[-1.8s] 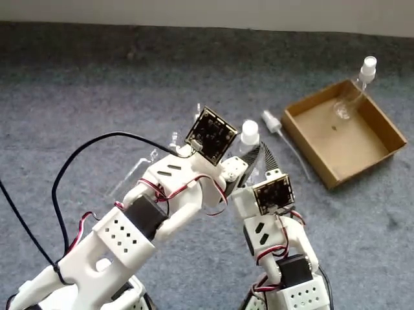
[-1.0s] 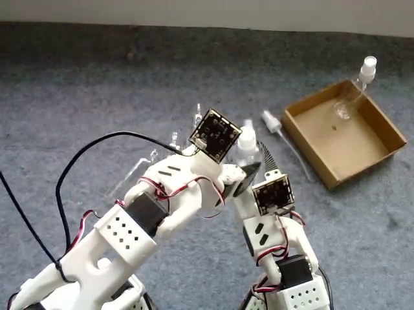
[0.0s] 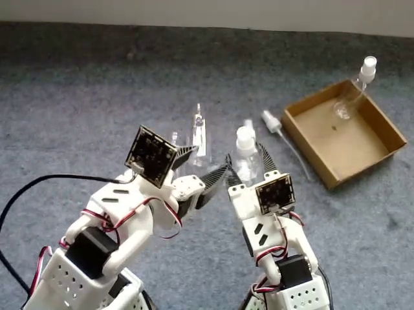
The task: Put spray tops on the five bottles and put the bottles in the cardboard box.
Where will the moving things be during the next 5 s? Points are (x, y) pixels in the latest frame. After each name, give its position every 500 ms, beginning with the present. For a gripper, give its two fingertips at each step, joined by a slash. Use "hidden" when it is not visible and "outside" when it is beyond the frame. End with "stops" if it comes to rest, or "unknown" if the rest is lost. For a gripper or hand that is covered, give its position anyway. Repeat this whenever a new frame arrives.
clear bottle with white spray top: (246, 156) (251, 155) (250, 156) (250, 150) (229, 141) (218, 153) (240, 151) (302, 138) (324, 120) (329, 106) (331, 91)
left gripper: (197, 148)/(229, 164) (190, 166)/(202, 170) (225, 196)/(230, 200) (230, 192)/(235, 198) (230, 192)/(235, 198) (210, 181)/(216, 186) (208, 173)/(215, 178) (203, 167)/(209, 171) (195, 162)/(202, 166) stops
right gripper: (228, 154)/(257, 143) (233, 150)/(267, 148) (234, 150)/(267, 149) (235, 139)/(272, 141) (213, 135)/(251, 129) (196, 149)/(232, 140) (222, 142)/(253, 132) (283, 133)/(314, 123) (310, 123)/(323, 109) (317, 112)/(332, 100) (318, 100)/(336, 92)

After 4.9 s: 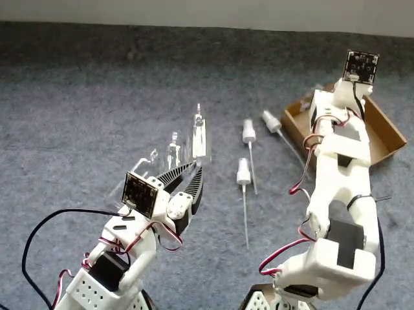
left gripper: (195, 162)/(202, 166) (195, 162)/(202, 166) (195, 162)/(202, 166) (195, 162)/(202, 166) (195, 162)/(202, 166) (195, 162)/(202, 166) (195, 162)/(202, 166) (195, 164)/(202, 169) (170, 157)/(178, 160) (140, 146)/(148, 148) (116, 138)/(124, 138)
right gripper: (318, 100)/(336, 92) (316, 99)/(334, 92) (314, 98)/(332, 92) (313, 99)/(332, 93) (313, 99)/(332, 94) (312, 99)/(346, 94) (316, 95)/(354, 91) (320, 92)/(357, 89) (291, 106)/(325, 101) (253, 123)/(285, 117) (219, 137)/(250, 129)

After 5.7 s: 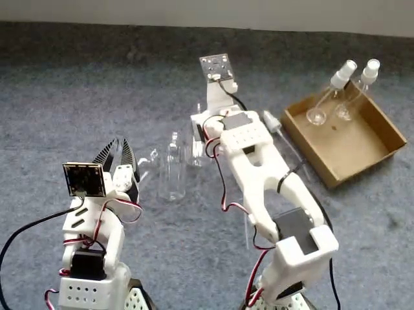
clear uncapped bottle: (199, 138) (199, 139) (210, 141) (227, 140) (252, 142) (267, 154) (272, 173) (276, 191) stops
left gripper: (116, 138)/(124, 138) (116, 138)/(124, 138) (116, 138)/(124, 138) (116, 138)/(125, 138) (116, 138)/(125, 138) (116, 138)/(125, 138) (116, 138)/(125, 138) (116, 138)/(125, 138) (117, 153)/(126, 153) (118, 172)/(127, 173) (120, 188)/(128, 189)
right gripper: (198, 134)/(228, 127) (192, 138)/(218, 132) (199, 143)/(220, 137) (214, 138)/(237, 133) (239, 139)/(263, 136) (254, 153)/(278, 150) (258, 171)/(283, 167) (263, 189)/(288, 185) stops

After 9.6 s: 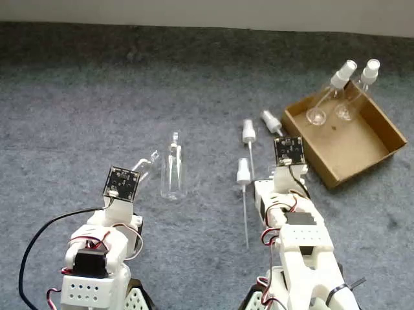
clear uncapped bottle: (276, 194) (276, 194) (276, 194) (276, 194) (276, 194) (276, 188) (278, 176) (280, 170) (280, 169) (280, 177) (279, 183)
right gripper: (263, 191)/(287, 187) (263, 191)/(287, 187) (263, 191)/(287, 187) (263, 191)/(287, 187) (263, 191)/(287, 187) (263, 183)/(288, 179) (264, 166)/(290, 162) (265, 156)/(291, 152) (265, 155)/(291, 150) (264, 164)/(291, 159) (264, 171)/(291, 166)

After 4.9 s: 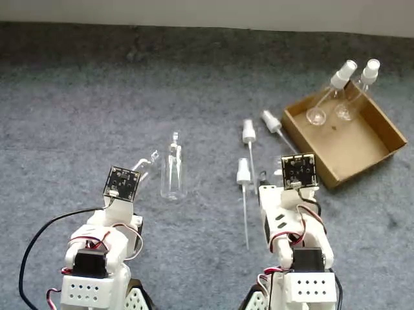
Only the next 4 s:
clear uncapped bottle: (279, 183) (279, 182) (282, 181) (281, 195) (279, 194) (279, 193) (279, 191) (279, 193) (278, 196)
right gripper: (264, 171)/(291, 167) (265, 169)/(291, 165) (267, 173)/(294, 170) (268, 194)/(292, 192) (267, 193)/(291, 190) (267, 191)/(290, 188) (267, 189)/(290, 186) (267, 191)/(290, 188) (267, 195)/(290, 191)

